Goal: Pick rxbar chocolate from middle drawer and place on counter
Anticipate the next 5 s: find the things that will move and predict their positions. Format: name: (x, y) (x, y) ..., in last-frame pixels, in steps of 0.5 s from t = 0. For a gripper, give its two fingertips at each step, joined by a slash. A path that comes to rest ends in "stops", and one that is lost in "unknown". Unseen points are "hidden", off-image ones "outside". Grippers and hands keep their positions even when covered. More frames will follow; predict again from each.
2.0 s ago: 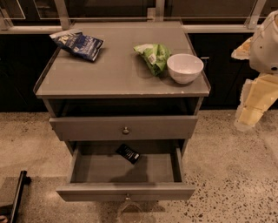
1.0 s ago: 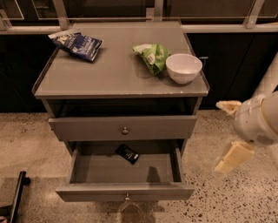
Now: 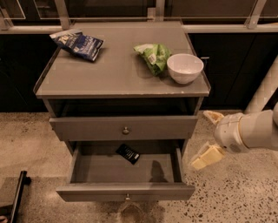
robot gripper: (192, 166)/(204, 113) (176, 171)/(195, 125) (164, 171)/(186, 131) (163, 172)/(186, 133) (156, 176)/(179, 139) (144, 178)/(165, 145) (139, 177)/(161, 146) (137, 175)/(159, 145) (129, 170)/(152, 141) (124, 169)/(146, 141) (124, 169)/(146, 141)

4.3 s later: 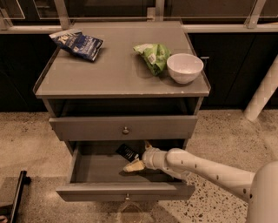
black chocolate rxbar: (128, 154) (128, 154) (128, 154) (128, 154) (128, 154) (128, 154) (128, 154) (126, 156) (123, 157) stops
robot gripper: (124, 169)/(146, 141) (124, 169)/(146, 141) (122, 168)/(144, 141) (119, 167)/(142, 142) (117, 169)/(140, 143) (116, 170)/(139, 144) (117, 166)/(137, 145) (120, 159)/(131, 148) (123, 150)/(124, 148) (123, 150)/(124, 148) (122, 152)/(124, 150)

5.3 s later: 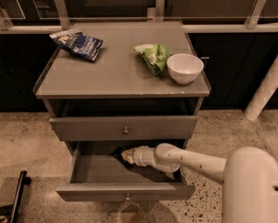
black chocolate rxbar: (123, 157) (123, 157) (123, 157) (123, 157) (123, 157) (123, 157) (122, 157) (124, 157) (131, 158) (136, 161) (139, 170)
robot gripper: (122, 154)/(123, 152) (117, 163)/(130, 146) (114, 169)/(136, 142) (113, 170)/(136, 144) (115, 167)/(132, 148) (118, 162)/(127, 151) (119, 160)/(125, 152) (123, 157)/(127, 152) (132, 155)/(134, 151) (138, 157)/(139, 154) (141, 165)/(142, 162)

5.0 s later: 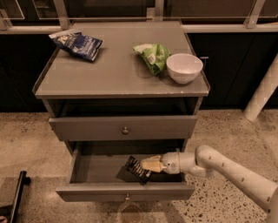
black chocolate rxbar: (139, 170) (144, 169) (152, 157) (157, 136) (160, 118) (161, 106) (158, 93) (144, 81) (128, 73) (130, 66) (130, 67)
green chip bag: (153, 58) (153, 58) (153, 58) (153, 58) (153, 58) (153, 58) (153, 58) (154, 57) (156, 55) (159, 55) (159, 55)
robot gripper: (141, 165)/(142, 162) (145, 162)/(146, 159) (152, 150)/(153, 147) (157, 129)/(158, 126) (160, 111)/(160, 108) (159, 97)/(160, 94) (156, 85)/(157, 82) (143, 73)/(143, 70) (127, 65)/(128, 62) (128, 59)/(129, 56) (128, 60)/(129, 56)

